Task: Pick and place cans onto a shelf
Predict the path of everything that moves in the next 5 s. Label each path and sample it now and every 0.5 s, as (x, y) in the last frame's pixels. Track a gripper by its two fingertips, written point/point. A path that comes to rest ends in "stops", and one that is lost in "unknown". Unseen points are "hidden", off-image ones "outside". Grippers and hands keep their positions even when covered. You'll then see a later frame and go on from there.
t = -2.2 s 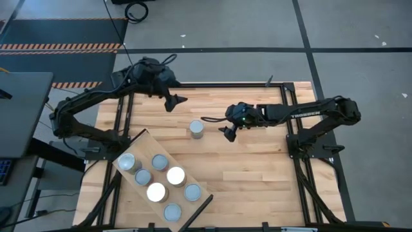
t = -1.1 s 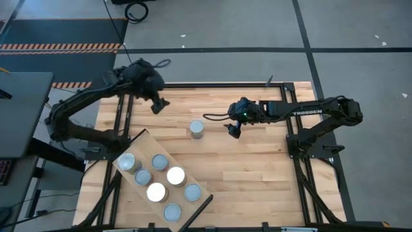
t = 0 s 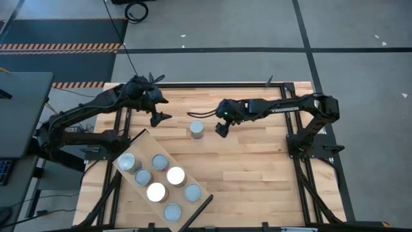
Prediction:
can with grey lid: (196, 130) (191, 130) (186, 130) (186, 130) (186, 130) (186, 130) (185, 129) (171, 129) (149, 134) (145, 143) (145, 147)
robot's left gripper: (169, 103)/(172, 117) (174, 107)/(176, 121) (178, 111)/(179, 126) (179, 114)/(182, 128) (184, 118)/(187, 134) (187, 121)/(188, 136) (187, 123)/(189, 135) (176, 117)/(176, 130) (149, 125)/(147, 140) (147, 135)/(143, 150) (149, 138)/(143, 154)
robot's right gripper: (216, 126)/(223, 115) (203, 128)/(210, 118) (201, 125)/(209, 116) (219, 112)/(229, 102) (223, 109)/(234, 100) (223, 113)/(233, 104) (223, 113)/(233, 104) (221, 114)/(230, 105) (216, 113)/(227, 107) stops

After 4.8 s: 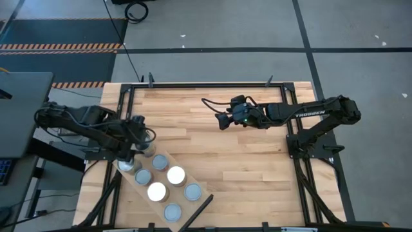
robot's left gripper: (149, 138)/(144, 153) (149, 138)/(143, 154) (148, 137)/(142, 153) (146, 137)/(139, 153) (146, 138)/(139, 154) (146, 139)/(140, 154) (146, 137)/(139, 155) (136, 143)/(126, 161) (138, 142)/(129, 161) (136, 141)/(128, 159) (135, 138)/(126, 157)

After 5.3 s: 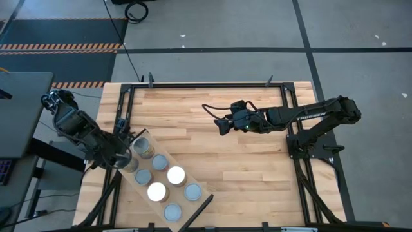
robot's left gripper: (135, 139)/(127, 158) (149, 133)/(144, 152) (172, 106)/(172, 111) (164, 71)/(164, 71) (152, 59)/(152, 59) (160, 67)/(160, 67) (153, 82)/(153, 82) (151, 85)/(151, 85) (147, 86)/(147, 86) (145, 87)/(145, 87) (139, 90)/(139, 90)
robot's right gripper: (214, 121)/(225, 116) (204, 126)/(210, 119) (211, 125)/(211, 125) (228, 125)/(228, 125) (237, 129)/(237, 128) (250, 128)/(250, 127) (254, 133)/(254, 132) (264, 138)/(264, 137) (274, 147)/(273, 146) (274, 140)/(273, 139) (276, 139)/(276, 138)

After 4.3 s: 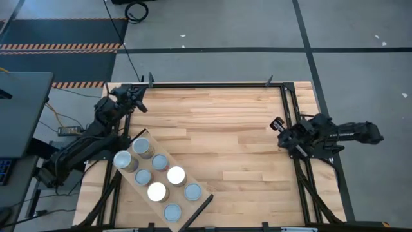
robot's left gripper: (146, 86)/(146, 86) (140, 88)/(140, 88) (148, 98)/(148, 98) (154, 106)/(154, 106) stops
robot's right gripper: (279, 146)/(278, 145) (277, 138)/(276, 138) (276, 140)/(275, 139) (265, 131)/(265, 130) (260, 126)/(260, 125) (258, 118)/(258, 117) (257, 123)/(257, 122) stops

